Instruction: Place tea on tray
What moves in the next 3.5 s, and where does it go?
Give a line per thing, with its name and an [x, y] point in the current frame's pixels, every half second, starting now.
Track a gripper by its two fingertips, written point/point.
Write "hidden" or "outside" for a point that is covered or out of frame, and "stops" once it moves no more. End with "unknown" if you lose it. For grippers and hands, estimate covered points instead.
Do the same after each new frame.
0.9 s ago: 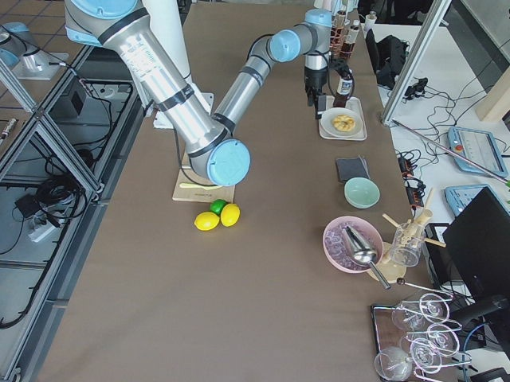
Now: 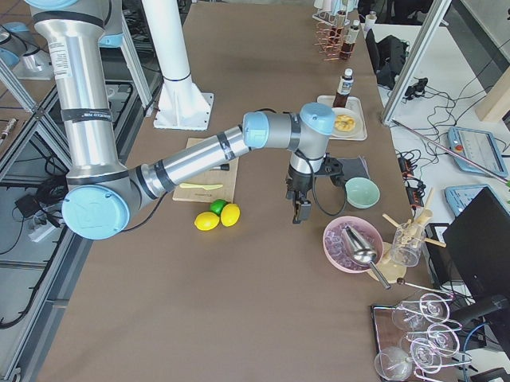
robot's right gripper: [289, 201]/[296, 223] [277, 242]/[282, 269] [265, 255]/[266, 285] [266, 261]/[264, 291] [272, 265]/[270, 295] [275, 261]/[273, 291] stops

